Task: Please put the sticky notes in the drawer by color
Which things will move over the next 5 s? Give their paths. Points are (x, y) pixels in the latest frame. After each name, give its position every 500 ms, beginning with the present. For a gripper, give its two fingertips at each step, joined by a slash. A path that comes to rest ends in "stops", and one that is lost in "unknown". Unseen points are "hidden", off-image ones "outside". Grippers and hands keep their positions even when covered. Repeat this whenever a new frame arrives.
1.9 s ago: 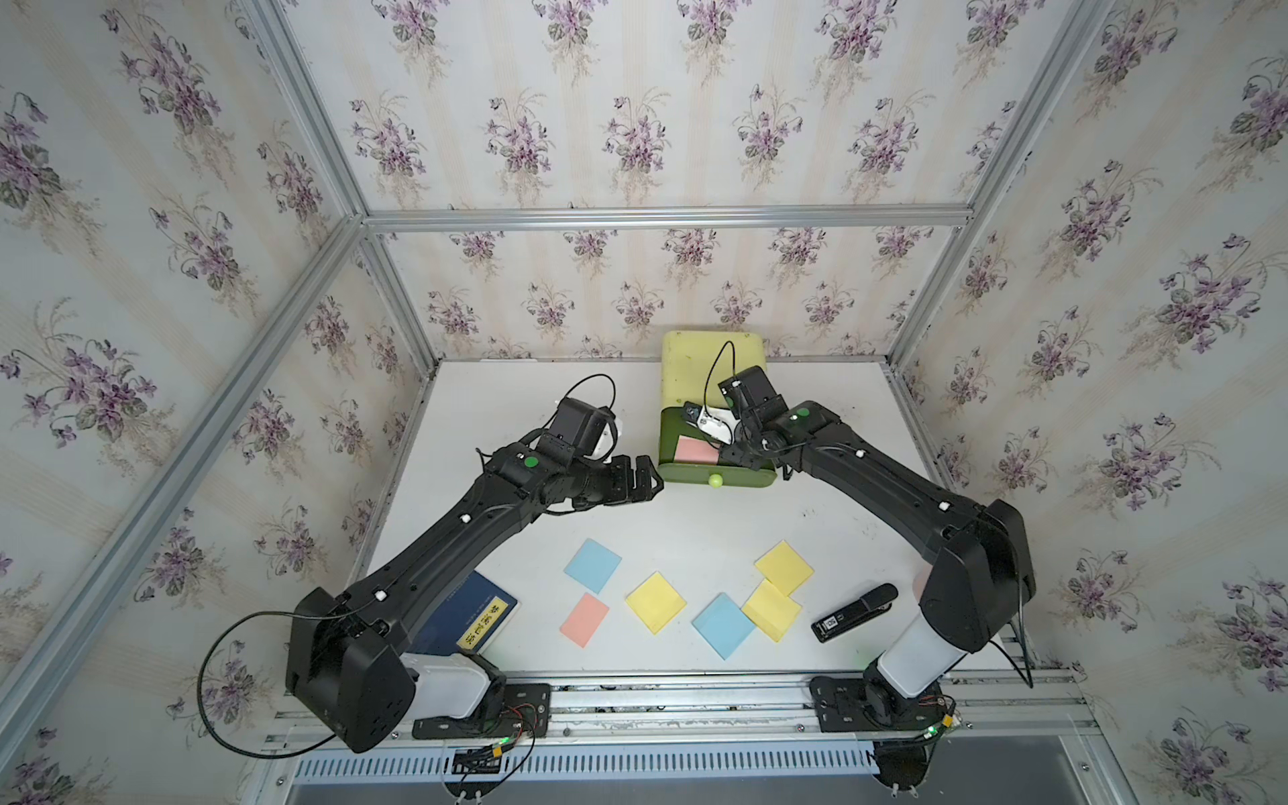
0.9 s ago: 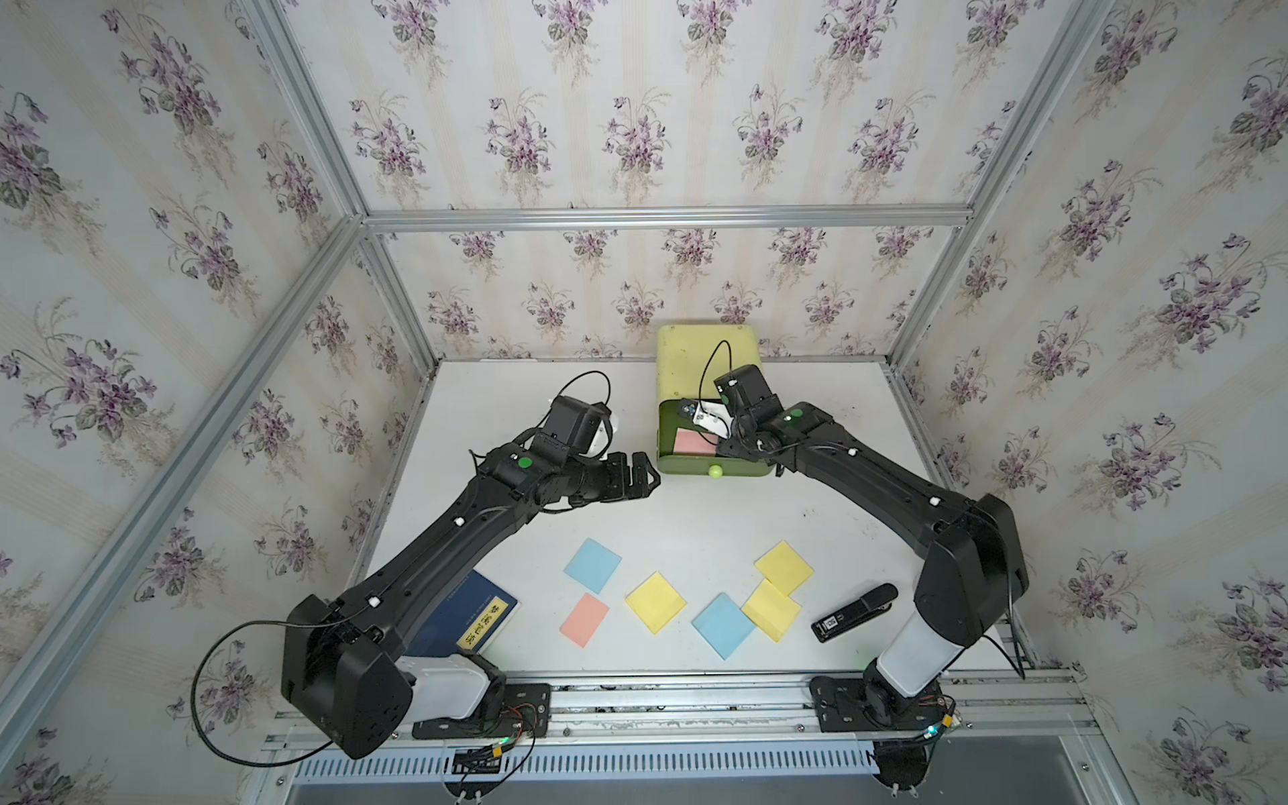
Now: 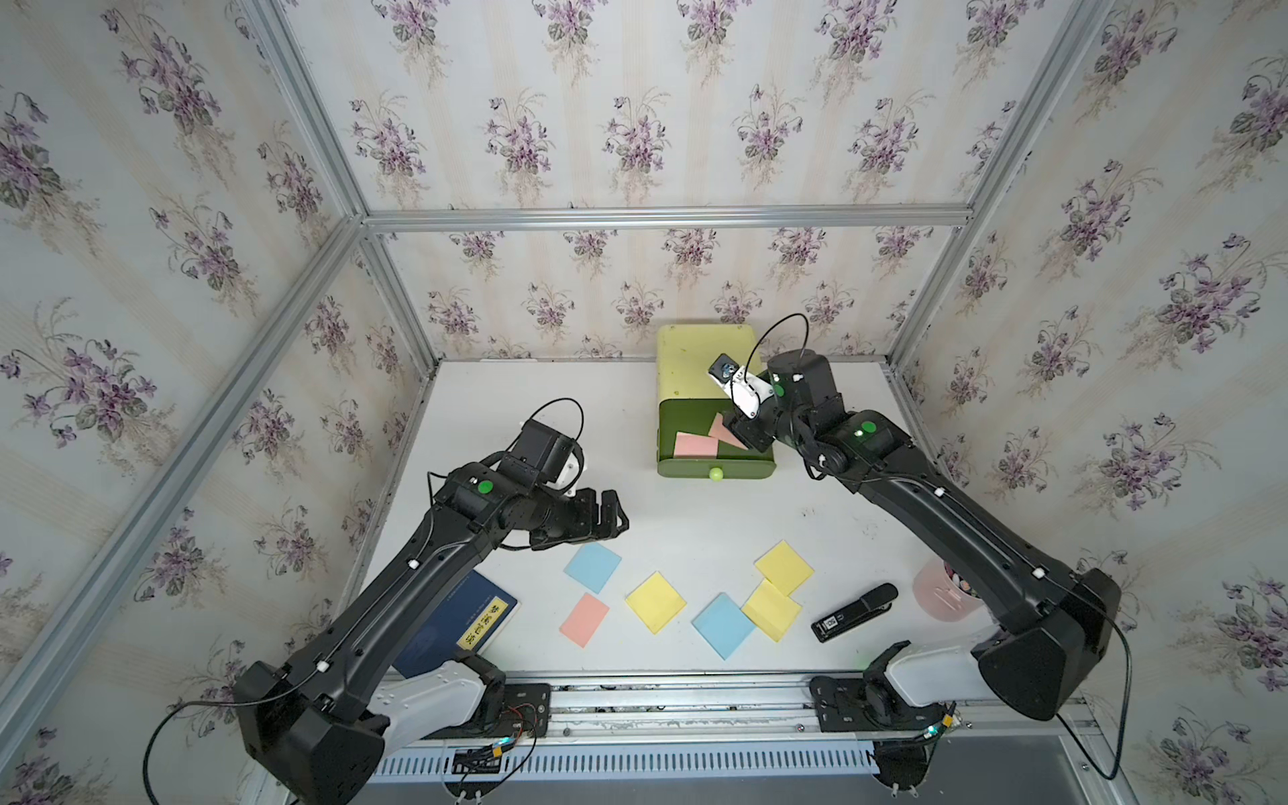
pink sticky note pad: (584, 620) (584, 620) (584, 620) (584, 620) (588, 624) (588, 624) hidden (666, 446) (727, 432) (749, 431) (746, 437)
robot's left gripper: (577, 534)/(628, 525) (543, 625)/(602, 625) (557, 605)/(608, 611) (565, 622)/(608, 634) (573, 631)/(603, 641) (576, 637)/(595, 643) (595, 555)/(610, 560) (653, 457)/(664, 466) (722, 423)/(728, 434) (739, 439)/(744, 451) (732, 441)/(738, 458)
robot's right gripper: (724, 413)/(750, 384) (722, 445)/(749, 421) (722, 524)/(740, 498) (728, 540)/(744, 514) (739, 545)/(755, 520) (735, 546)/(752, 523) (749, 526)/(770, 509) (764, 515)/(788, 506) (759, 525)/(782, 518) stops

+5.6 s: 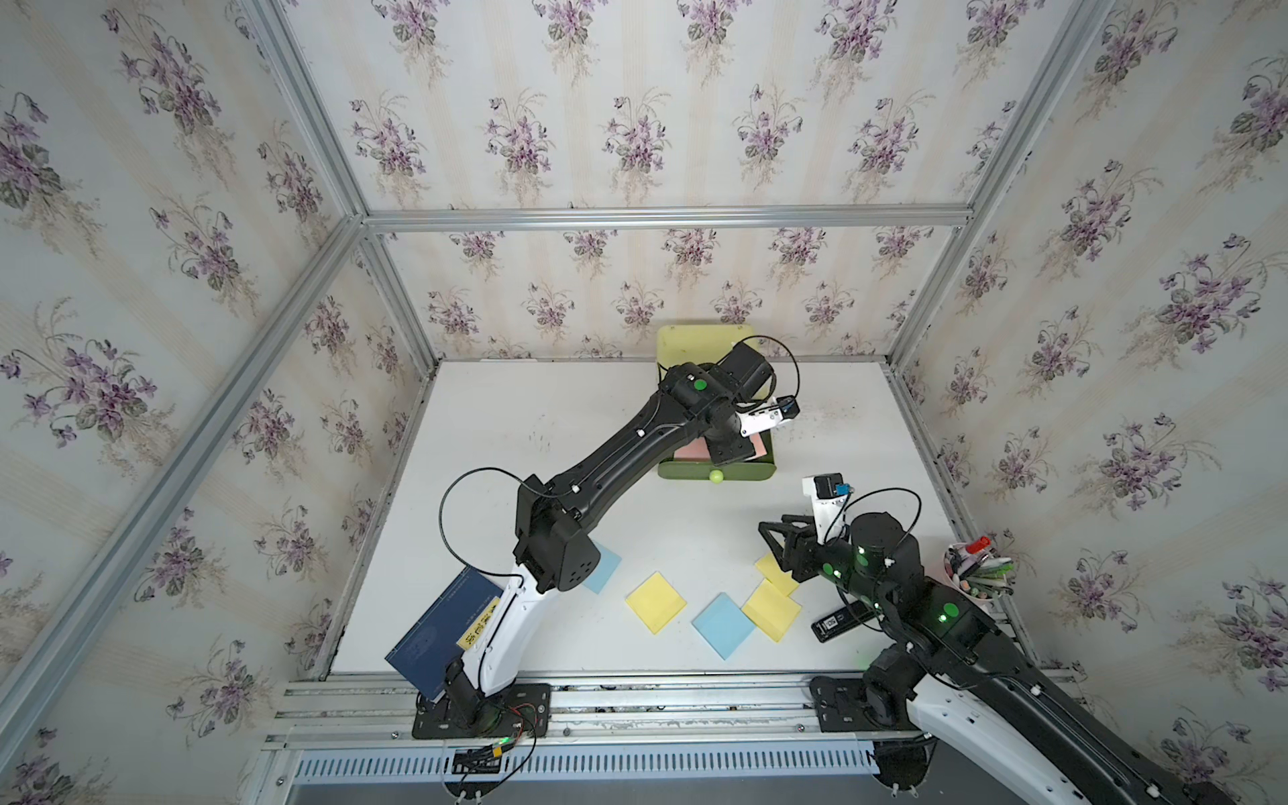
green drawer with round knob: (714, 441) (714, 440) (714, 439) (714, 434) (713, 423) (712, 413) (712, 413) (712, 413) (712, 413) (712, 413) (692, 416)
pink sticky note pad: (696, 447) (696, 446) (696, 445) (696, 436) (695, 413) hidden hidden hidden hidden hidden hidden
robot's left gripper: (731, 428)/(741, 457) (723, 408)/(741, 444) (660, 371)/(696, 376) (651, 381)/(680, 382) (656, 382)/(681, 383) (658, 384)/(684, 384) (648, 378)/(678, 375) (665, 466)/(681, 450) (686, 475)/(694, 455) (701, 481)/(710, 461) (677, 492)/(686, 472)
robot's right gripper: (760, 525)/(782, 519) (753, 520)/(775, 513) (729, 506)/(746, 498) (708, 486)/(725, 478) (695, 451)/(713, 442) (683, 418)/(703, 408) (717, 446)/(740, 439) (771, 405)/(792, 406) (745, 429)/(764, 430) (759, 356)/(779, 360) (736, 384)/(752, 387)

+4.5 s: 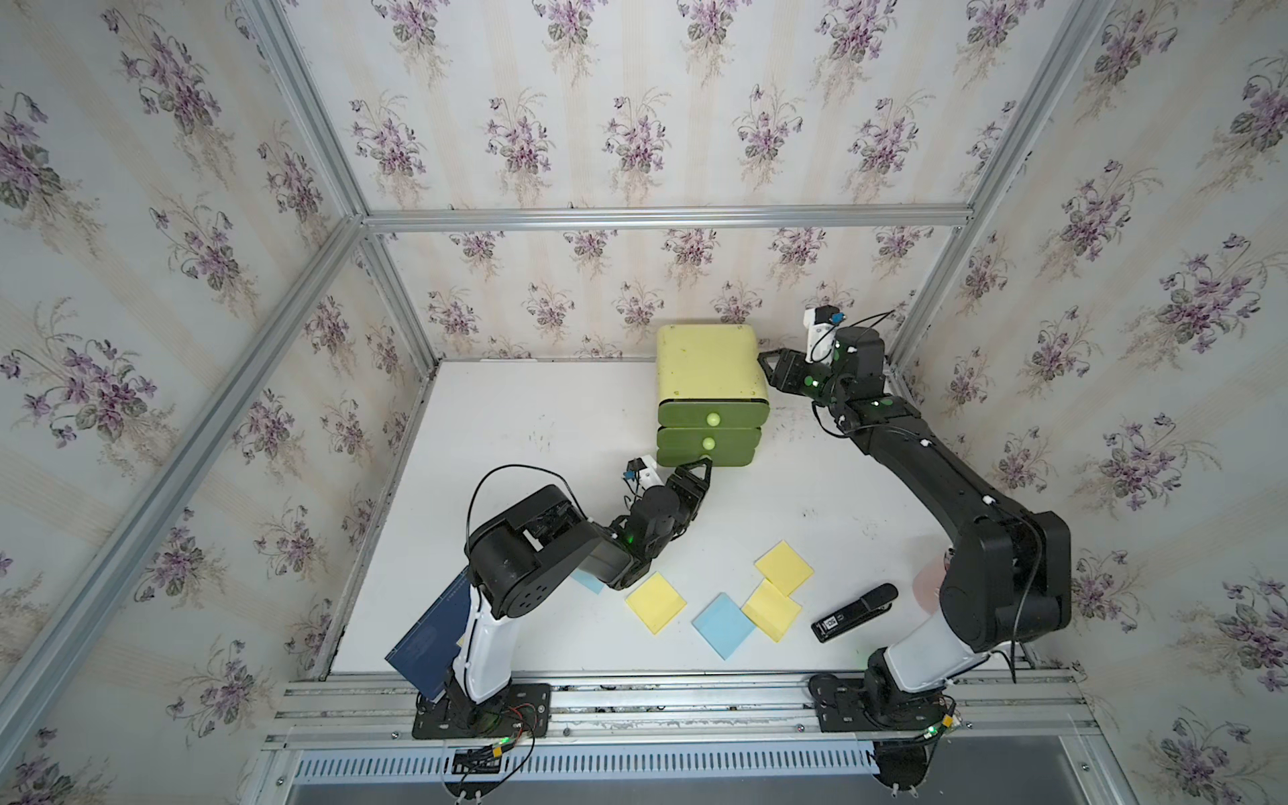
yellow-green drawer cabinet: (710, 392) (694, 398) (678, 402) stops
green drawer with round knob: (712, 413) (690, 417) (666, 421) stops
green drawer with round knob: (708, 439) (688, 443) (664, 447) (664, 447) (664, 447) (664, 447) (664, 447) (661, 452) (658, 461) stops
robot's left gripper: (700, 481)/(709, 461) (674, 493)/(684, 473) (628, 468)/(636, 447) (649, 475)/(656, 455) (654, 467)/(659, 450) (662, 454)/(666, 443) (666, 447)/(668, 442) (660, 461)/(662, 456) (654, 482)/(656, 477) (656, 489)/(658, 483) (661, 493)/(664, 487)
robot's right gripper: (759, 356)/(778, 360) (732, 388)/(749, 391) (743, 363)/(763, 367) (732, 347)/(753, 350) (728, 353)/(747, 356) (728, 353)/(747, 355) (727, 354)/(747, 356) (724, 351)/(743, 354) (722, 337)/(748, 340) (716, 428)/(741, 423) (712, 442)/(739, 437)

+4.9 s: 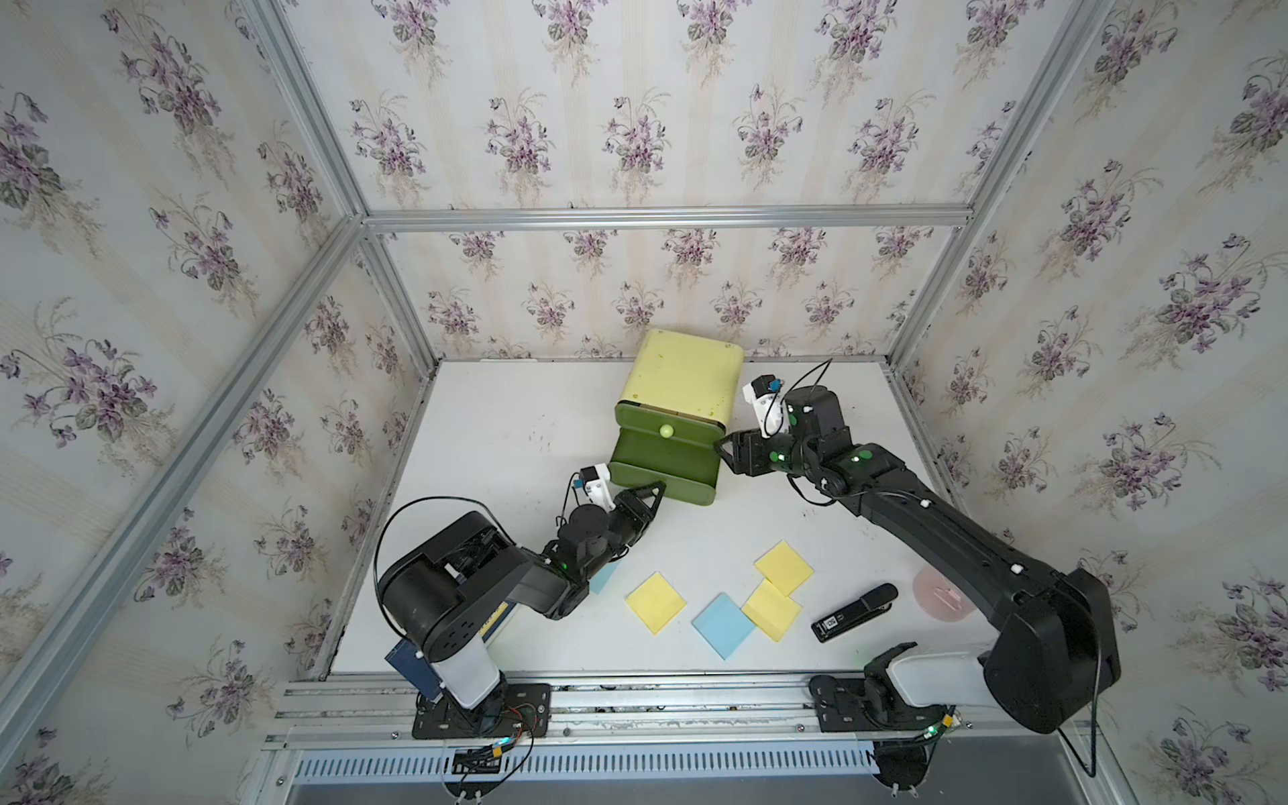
robot's left gripper: (661, 492)/(664, 487) (668, 497)/(670, 492) (669, 510)/(678, 497) (646, 519)/(662, 501) (569, 553)/(608, 540) (563, 574)/(618, 583) (572, 565)/(621, 582) (574, 564)/(621, 582) (568, 562)/(614, 580) (573, 572)/(609, 586) (577, 572)/(607, 581)
robot's right gripper: (715, 446)/(741, 440) (711, 428)/(739, 424) (714, 425)/(742, 420) (719, 426)/(747, 421) (739, 481)/(767, 476) (749, 522)/(775, 518) (750, 552)/(772, 548) stops

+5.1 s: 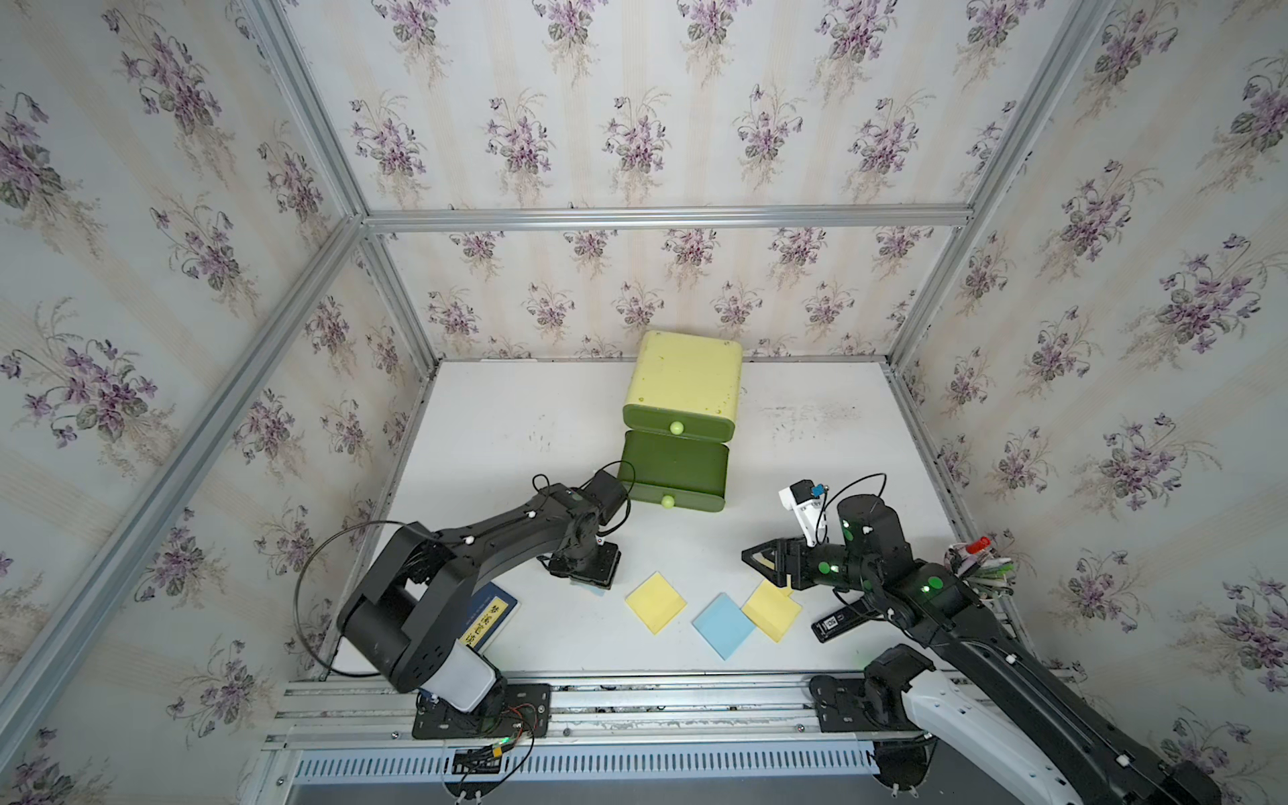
blue sticky note pad: (590, 570) hidden hidden (640, 469) (642, 467) stops
robot's left gripper: (577, 575)/(608, 583) (589, 537)/(623, 543) (623, 475)/(658, 481) (624, 464)/(659, 471) (624, 460)/(662, 467) (620, 460)/(665, 467) (620, 463)/(671, 466) (619, 521)/(661, 518) (614, 540)/(653, 535) stops
robot's right gripper: (743, 556)/(761, 552) (728, 559)/(747, 555) (730, 564)/(748, 560) (733, 571)/(751, 567) (733, 572)/(751, 569) (734, 572)/(753, 569) (718, 589)/(744, 580) (720, 631)/(752, 619) (700, 639)/(741, 616) (698, 640)/(735, 610) (702, 641)/(730, 617)

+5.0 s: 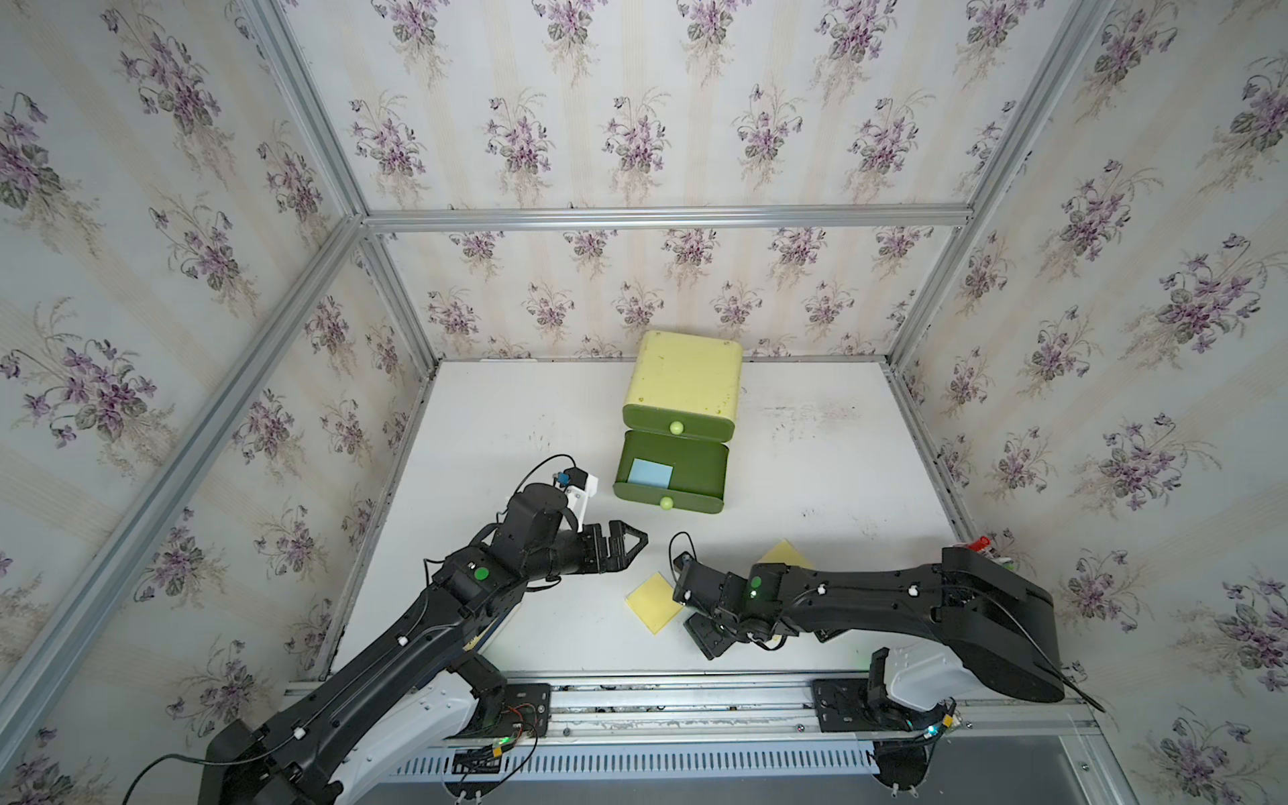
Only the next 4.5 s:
blue sticky note pad: (708, 622) (704, 574) (699, 527) (696, 488) (695, 478) (693, 479) (685, 478) (686, 477) (686, 477) (689, 456)
robot's left gripper: (606, 543)/(646, 539) (605, 547)/(645, 543) (601, 531)/(643, 527) (599, 530)/(641, 523) (604, 527)/(647, 521) (608, 526)/(650, 521) (605, 508)/(650, 504) (614, 410)/(651, 406) (620, 387)/(652, 387) (632, 399)/(662, 398)
robot's right gripper: (702, 640)/(729, 616) (704, 637)/(734, 612) (678, 572)/(715, 554) (678, 484)/(716, 483) (680, 464)/(719, 470) (675, 456)/(718, 464) (676, 461)/(720, 468) (668, 526)/(696, 518) (655, 533)/(684, 518) (670, 496)/(701, 483)

